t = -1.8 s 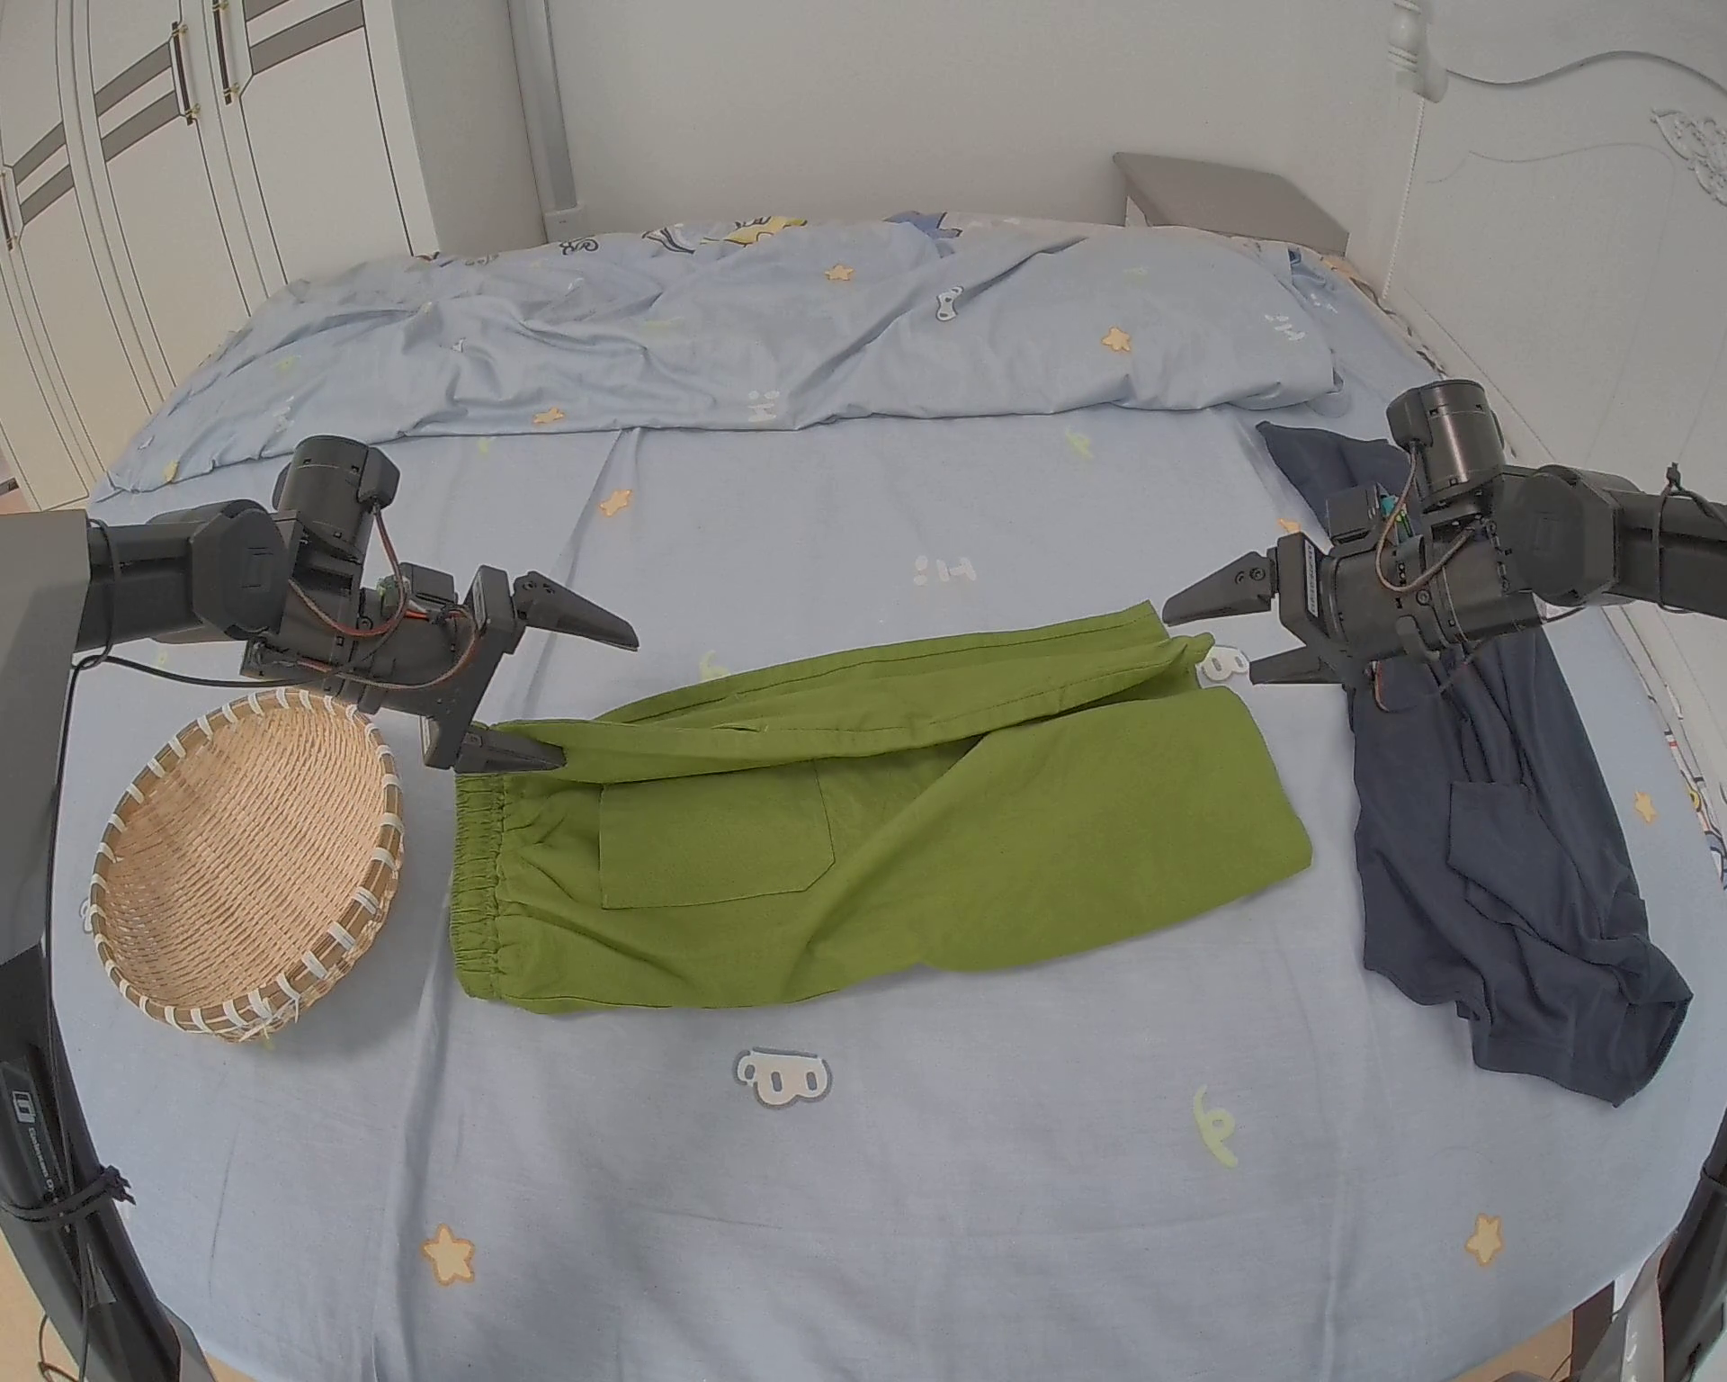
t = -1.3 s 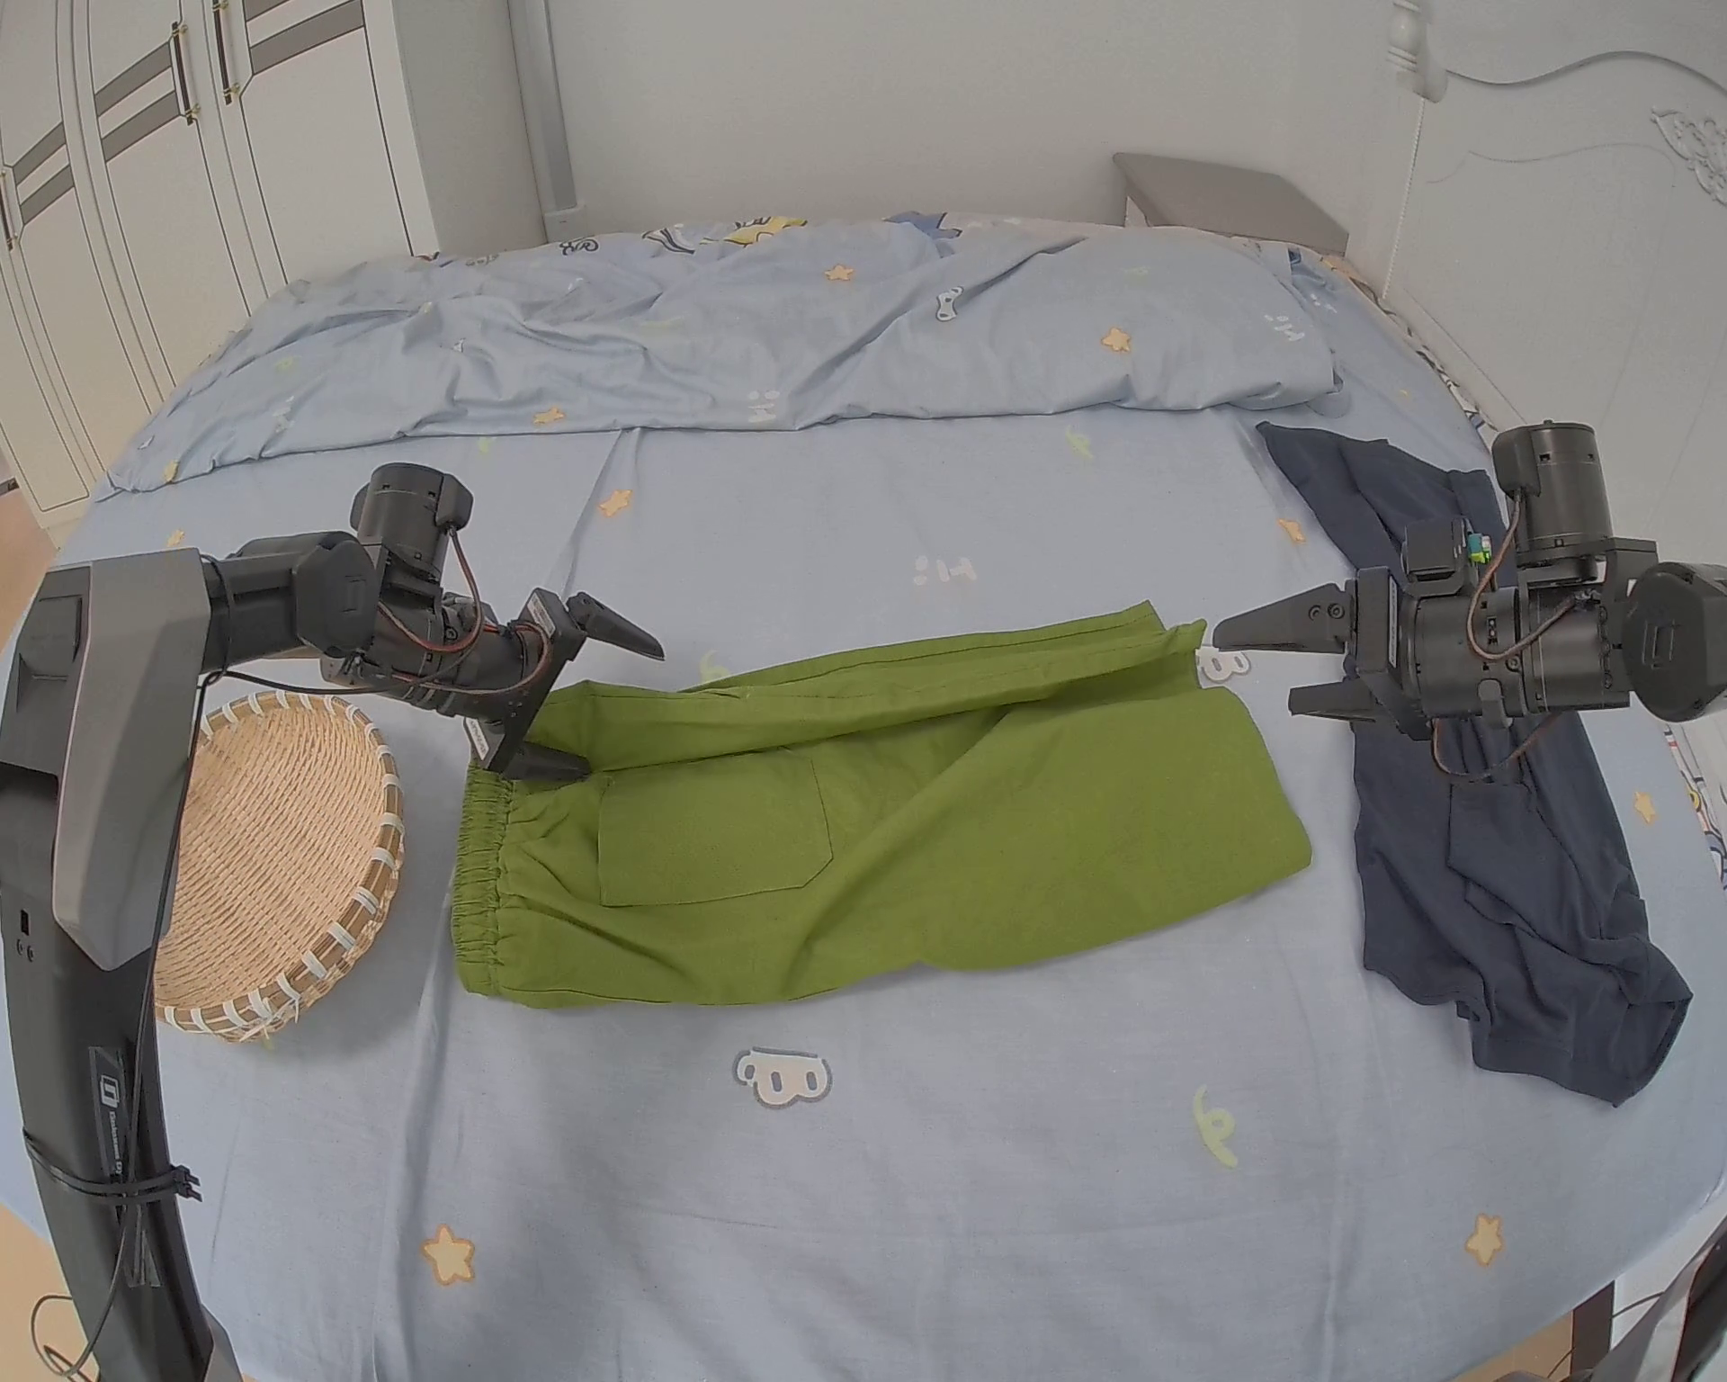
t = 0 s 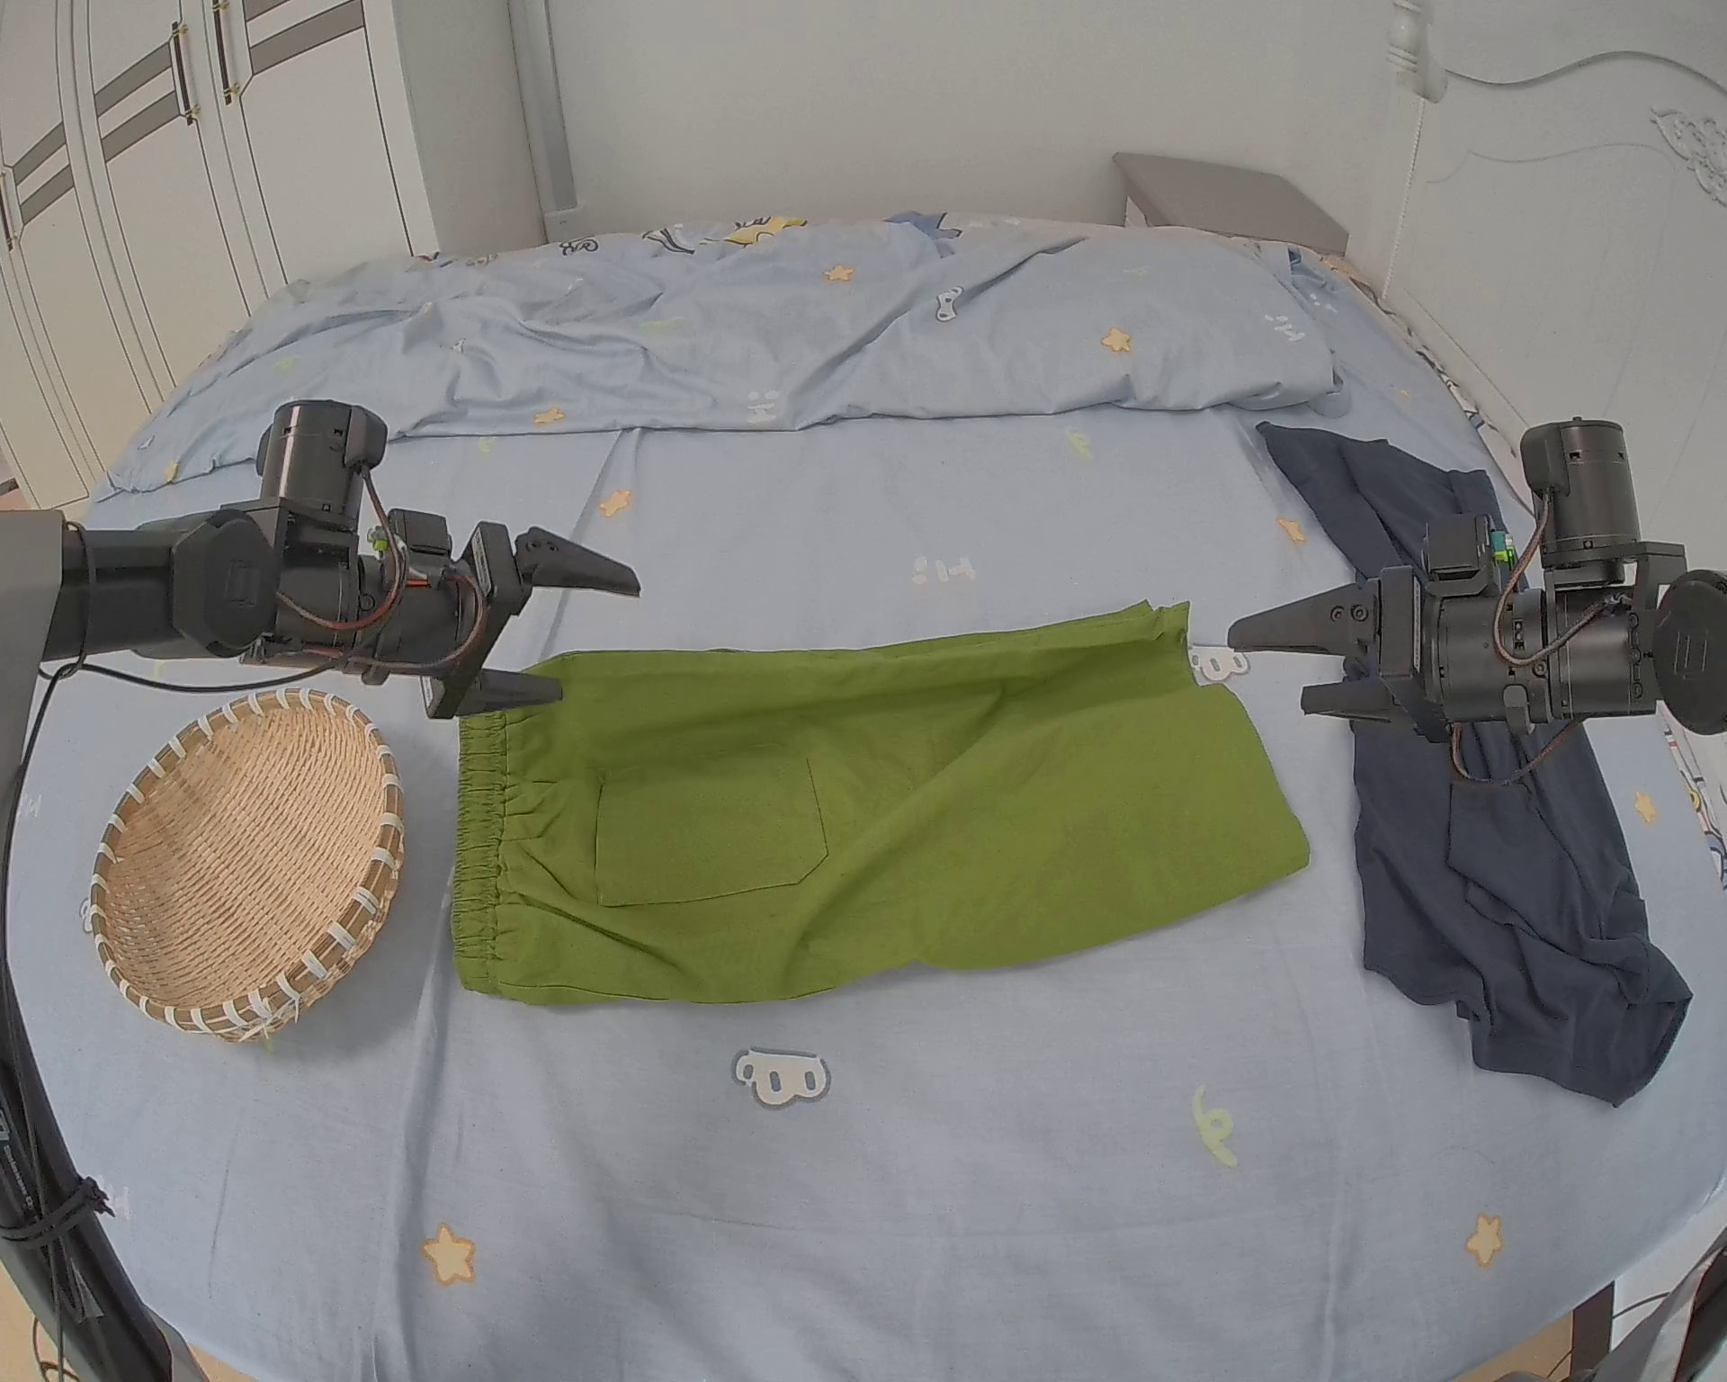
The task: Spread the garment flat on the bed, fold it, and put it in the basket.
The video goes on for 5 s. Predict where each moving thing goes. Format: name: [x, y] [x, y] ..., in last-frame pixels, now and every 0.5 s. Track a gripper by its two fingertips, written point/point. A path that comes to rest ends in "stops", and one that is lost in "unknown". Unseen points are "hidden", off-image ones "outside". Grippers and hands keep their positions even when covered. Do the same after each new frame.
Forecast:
green shorts: [861, 810] [861, 810] [861, 810] [861, 810] [861, 810] [861, 810] [861, 810] [863, 810] [861, 807] [826, 805] [812, 804]
round wicker basket: [246, 864] [246, 864] [246, 864] [237, 861] [232, 864] [234, 864] [235, 864] [229, 861] [229, 861] [216, 851] [211, 848]
robot's left gripper: [552, 677]/[622, 579] [532, 879]/[609, 821] [462, 932]/[533, 890] [469, 896]/[540, 860] [467, 908]/[542, 872] [466, 903]/[539, 868] [489, 916]/[555, 863] [520, 906]/[573, 841] [532, 873]/[539, 862] [470, 849]/[478, 837] [461, 830]/[469, 818]
robot's right gripper: [1225, 643]/[1296, 699] [1227, 640]/[1297, 697] [1211, 652]/[1280, 703] [1208, 655]/[1277, 705] [1203, 660]/[1273, 709] [1203, 661]/[1273, 710] [1202, 662]/[1272, 711] [1203, 661]/[1273, 710] [1206, 662]/[1275, 711] [1224, 727]/[1296, 765] [1193, 819]/[1264, 847]

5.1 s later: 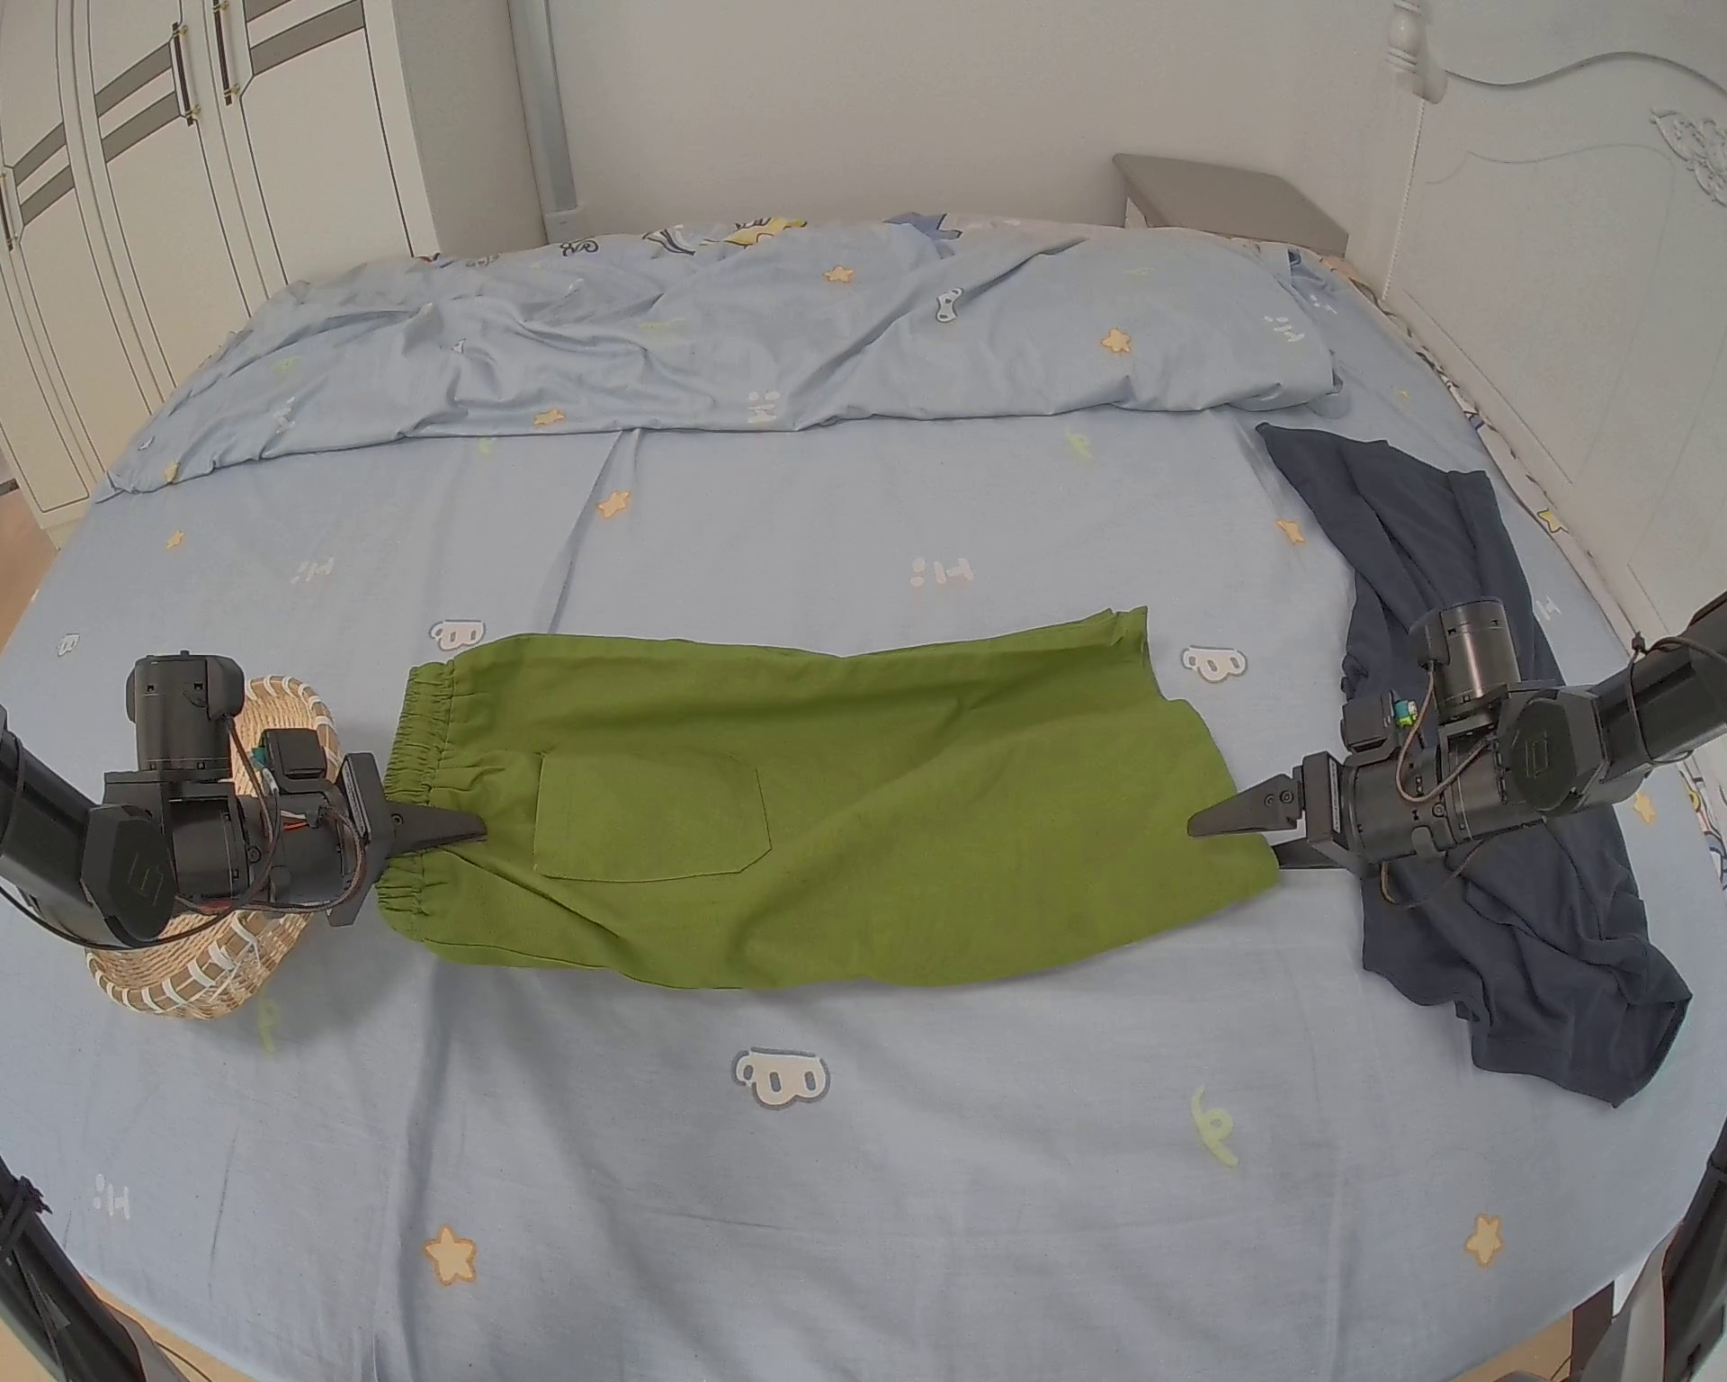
green shorts: [812, 804] [812, 804] [815, 804] [826, 838] [853, 959] [867, 1094] [843, 1137] [780, 1136] [733, 1126] [740, 1110] [804, 1108]
robot's left gripper: [462, 830]/[470, 818] [463, 831]/[471, 819] [463, 832]/[471, 819] [461, 844]/[469, 832] [451, 963]/[461, 954] [443, 1131]/[454, 1127] [421, 1142]/[432, 1139] [346, 1103]/[357, 1101] [286, 1044]/[301, 1043] [370, 1018]/[390, 1024] [576, 1038]/[603, 1052]
robot's right gripper: [1185, 830]/[1251, 859] [1160, 844]/[1213, 879] [1201, 859]/[1204, 863] [1230, 861]/[1233, 866] [1312, 1037]/[1316, 1039] [1326, 1208]/[1329, 1207] [1314, 1244]/[1339, 1231] [1377, 1057]/[1404, 1051] [1385, 1005]/[1405, 988] [1382, 1016]/[1403, 996] [1374, 1018]/[1398, 1000]

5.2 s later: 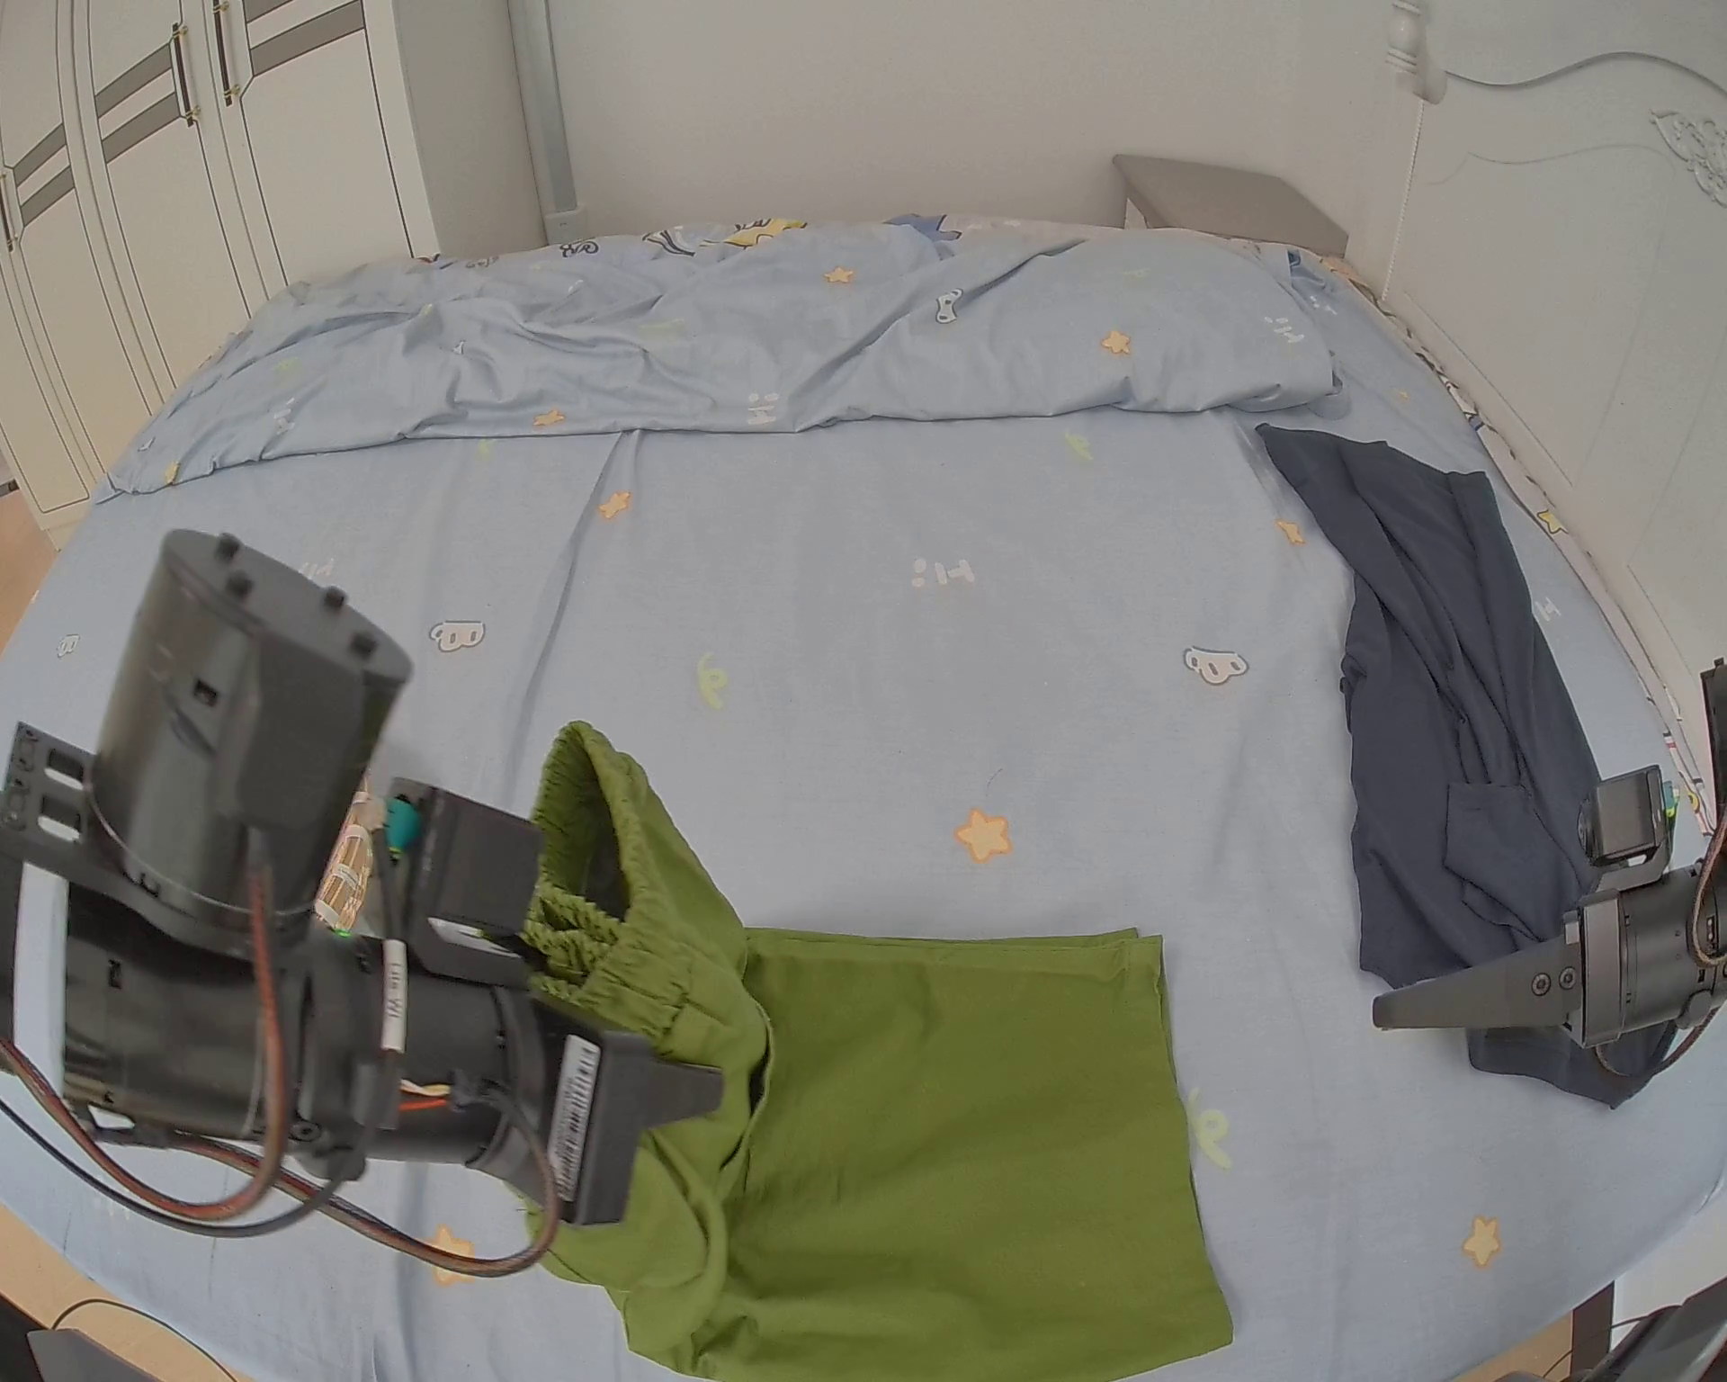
green shorts: [842, 1112] [904, 1120] [921, 1134] [938, 1147] [944, 1153] stops
robot's left gripper: [677, 1056]/[708, 1069] [869, 1089]/[903, 1104] [981, 1174]/[1013, 1191] [1050, 1117]/[1251, 1205] [1009, 966]/[1208, 999] [662, 976]/[768, 943] [621, 1014]/[705, 990] [668, 1052]/[752, 1032] [689, 1099]/[769, 1084] [730, 1148]/[815, 1139] [806, 1147]/[892, 1131]
robot's right gripper: [1372, 1017]/[1398, 1000] [1356, 1028]/[1387, 1012] [1351, 1025]/[1383, 1012] [1340, 1022]/[1375, 1011] [1310, 1060]/[1349, 1039] [1146, 1145]/[1207, 1074] [971, 1190]/[1067, 1107] [1005, 1114]/[1099, 1070] [1036, 1124]/[1129, 1095] [1054, 1117]/[1145, 1093] [1052, 1117]/[1141, 1093]

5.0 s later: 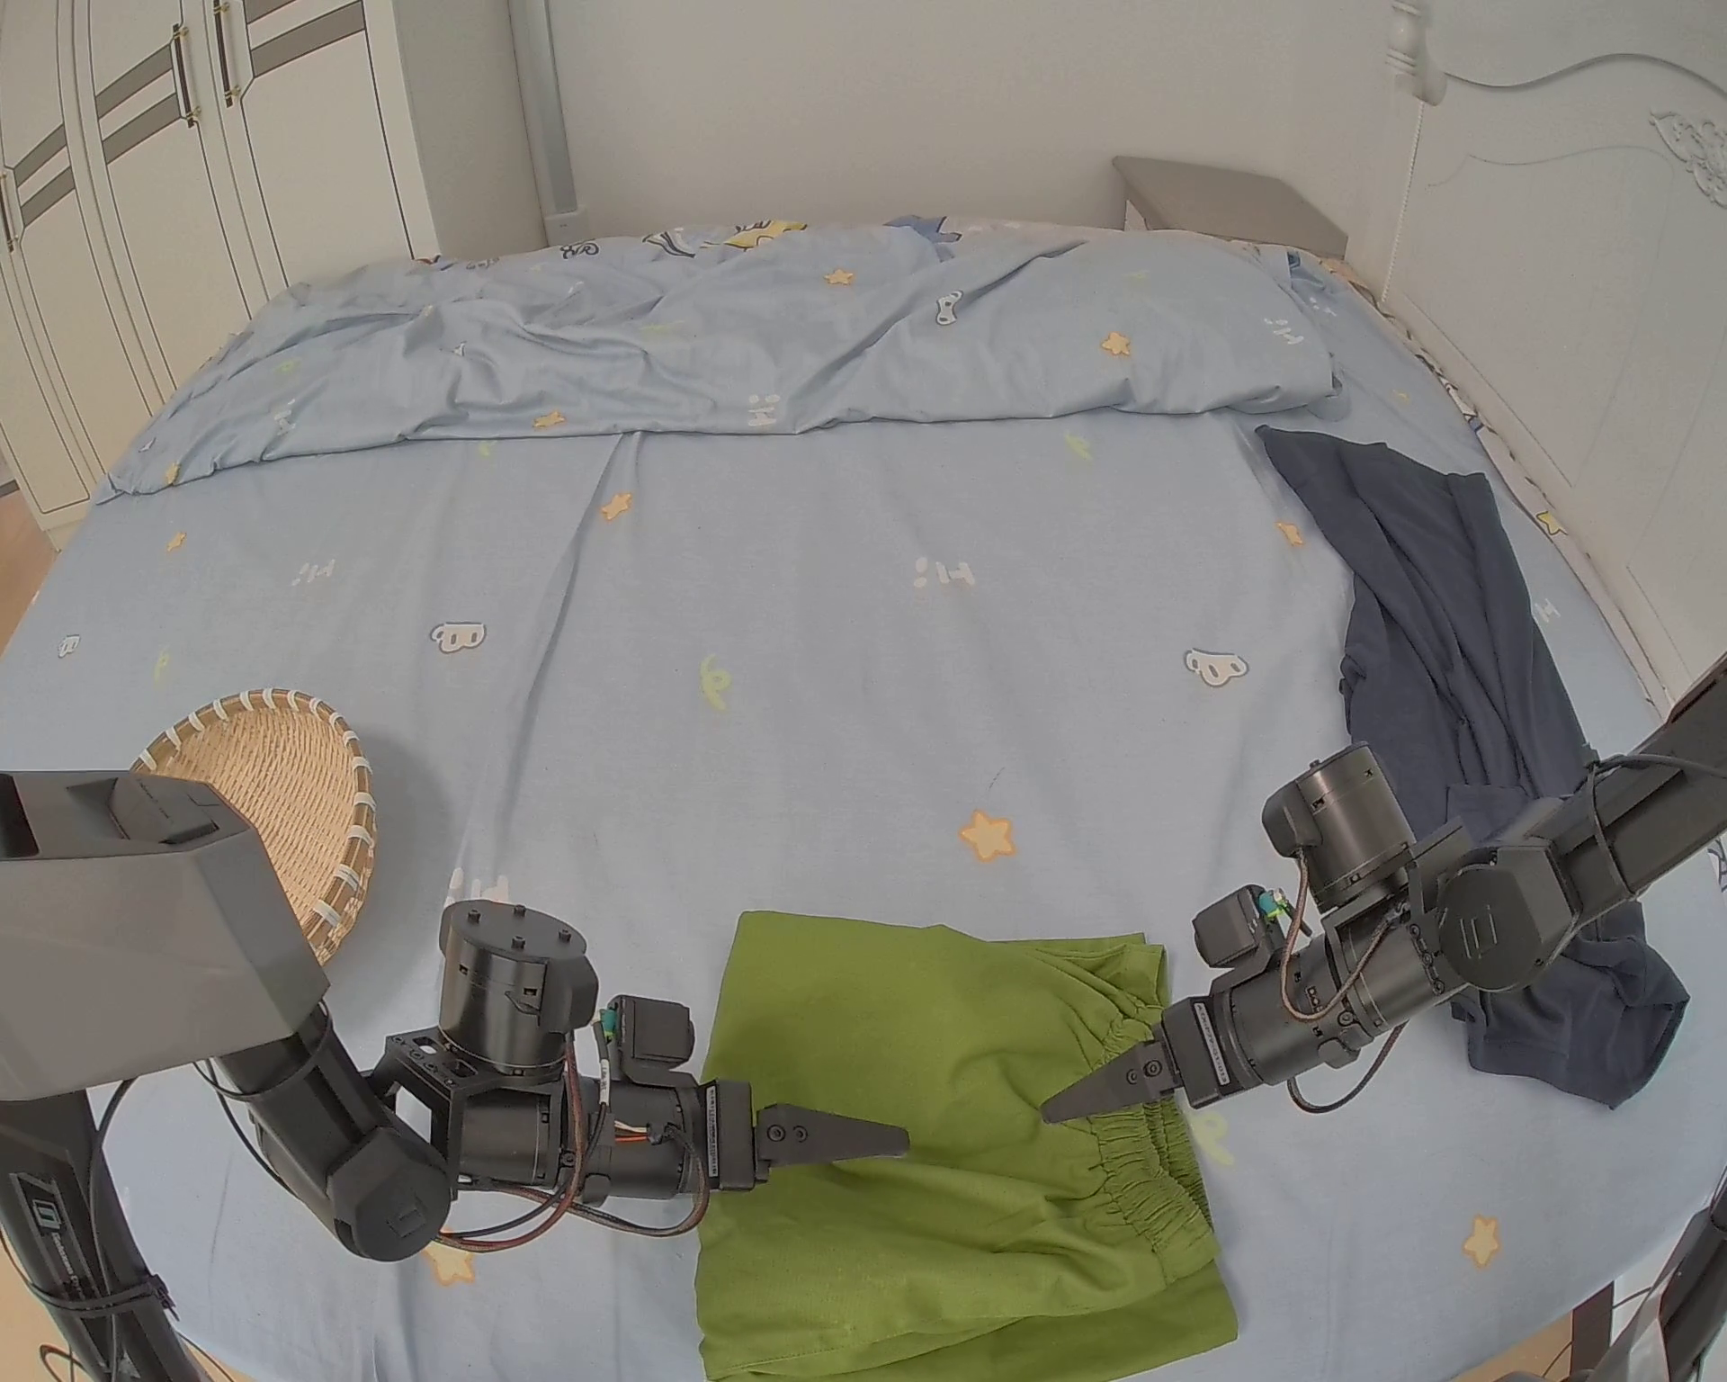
green shorts: [955, 1153] [955, 1150] [844, 1100] [733, 1050] [658, 1022] [652, 1033] [662, 981] [585, 813] [479, 773] [446, 845] [434, 873]
round wicker basket: [227, 858] [227, 858] [228, 860] [229, 863] [254, 869] [336, 884] [410, 903] [421, 918] stops
robot's left gripper: [806, 1147]/[892, 1131] [845, 1151]/[853, 1149] [801, 1137]/[811, 1135] [684, 1002]/[693, 999] [600, 951]/[609, 947] [621, 962]/[631, 959] [652, 930]/[662, 929] [534, 683]/[542, 682] [382, 591]/[388, 587] [334, 775]/[340, 770] [343, 867]/[350, 862]
robot's right gripper: [1052, 1117]/[1141, 1093] [1052, 1095]/[1137, 1075] [1163, 948]/[1232, 959] [1211, 912]/[1273, 930] [1217, 916]/[1278, 932] [1221, 912]/[1281, 928] [1225, 910]/[1284, 925] [1229, 906]/[1288, 921] [1234, 902]/[1291, 917] [1244, 902]/[1298, 912] [1241, 915]/[1294, 920]

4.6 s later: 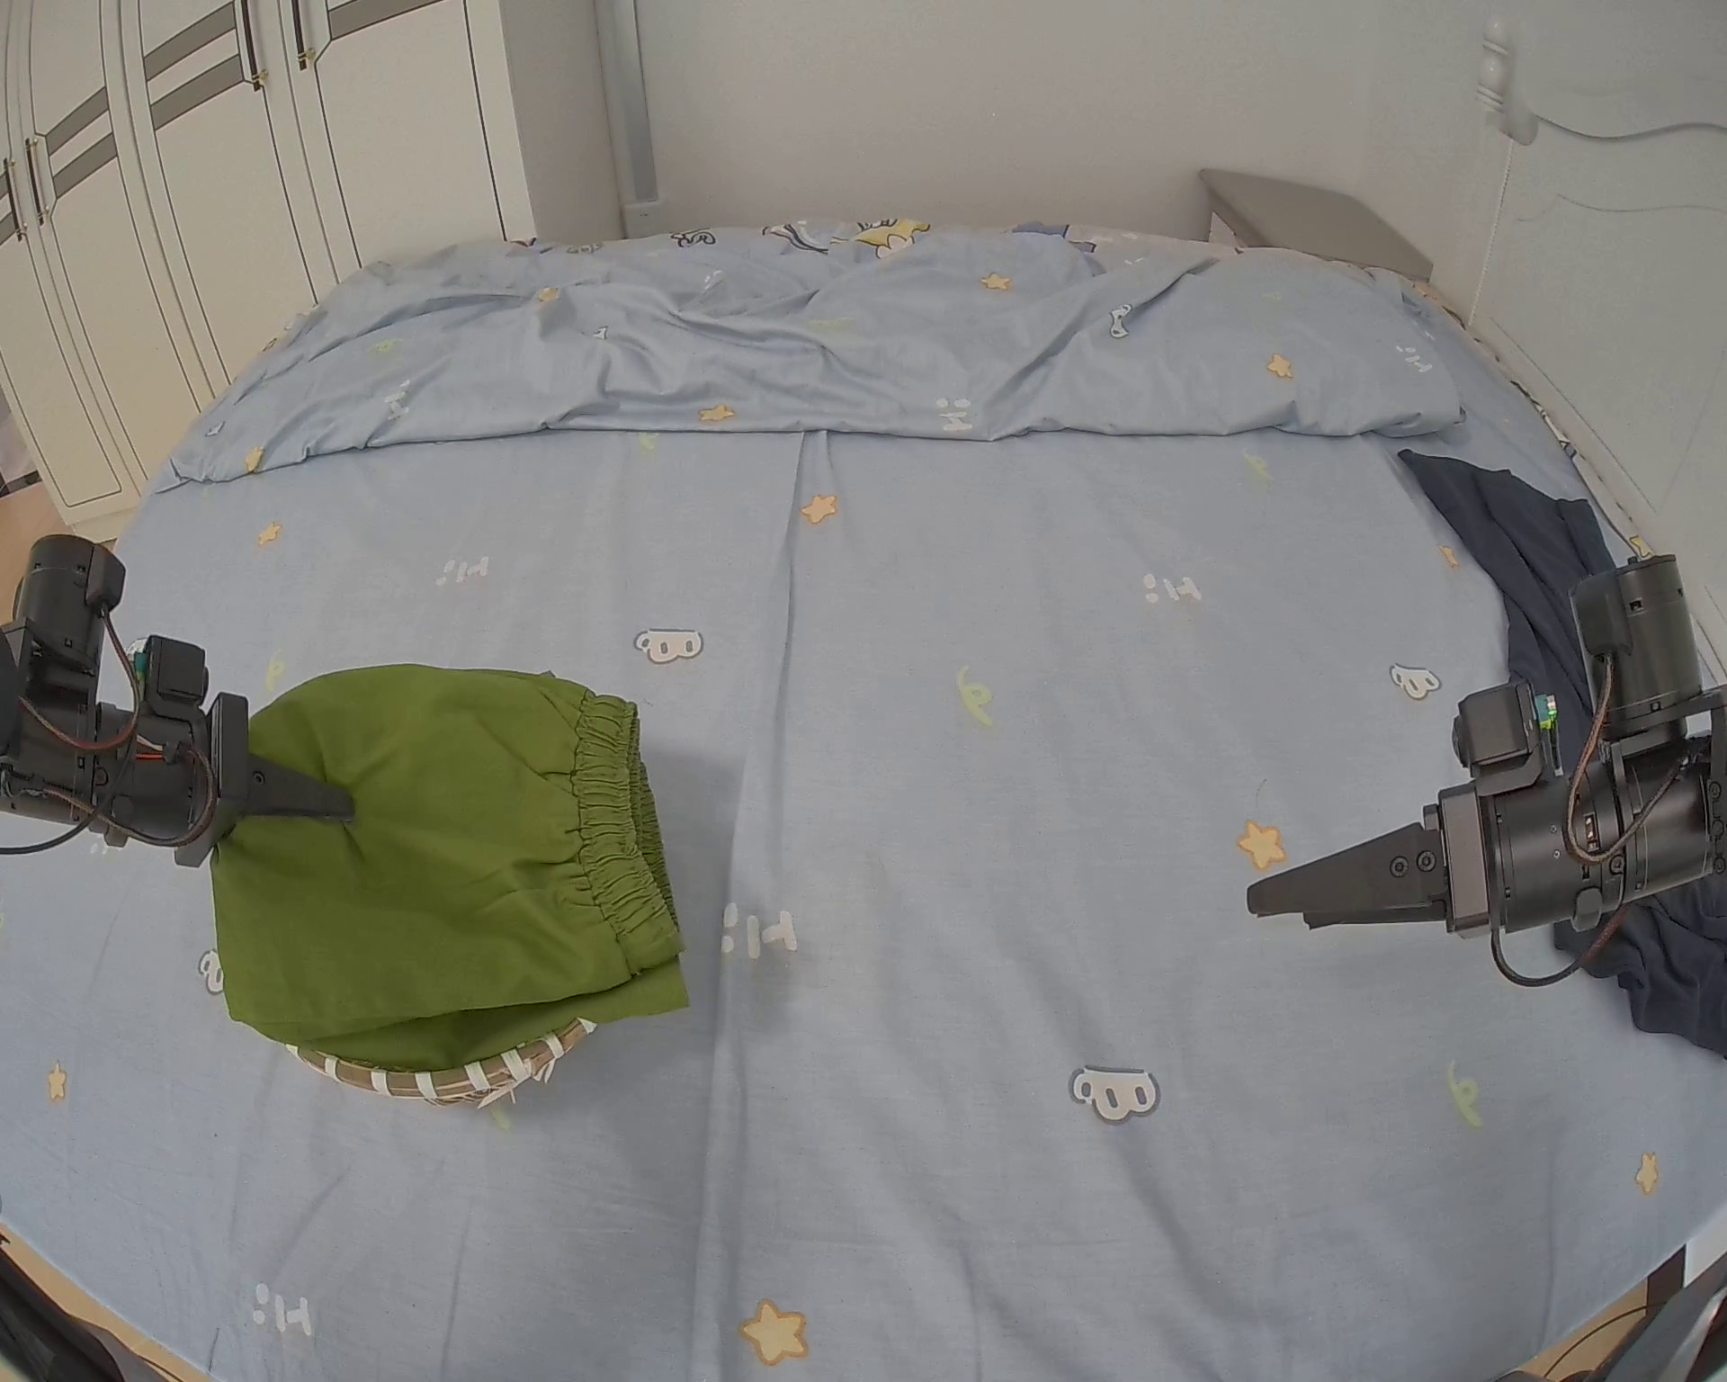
robot's left gripper: [336, 801]/[342, 795] [348, 875]/[356, 870] [348, 912]/[356, 908] [283, 891]/[369, 838] [194, 819]/[283, 768] [99, 1005]/[173, 1048] [150, 1243]/[235, 1343] [28, 1126]/[137, 1188] [53, 1147]/[163, 1196] [85, 1159]/[212, 1237] [85, 1160]/[210, 1236]
robot's right gripper: [1246, 904]/[1299, 913] [1241, 916]/[1293, 920] [1240, 918]/[1293, 922] [1245, 907]/[1297, 913] [1351, 857]/[1396, 856] [1559, 1068]/[1581, 987] [1555, 1323]/[1597, 1188] [1548, 1323]/[1613, 1202] [1654, 1142]/outside [1625, 1158]/[1716, 1096] [1624, 1159]/[1715, 1096]

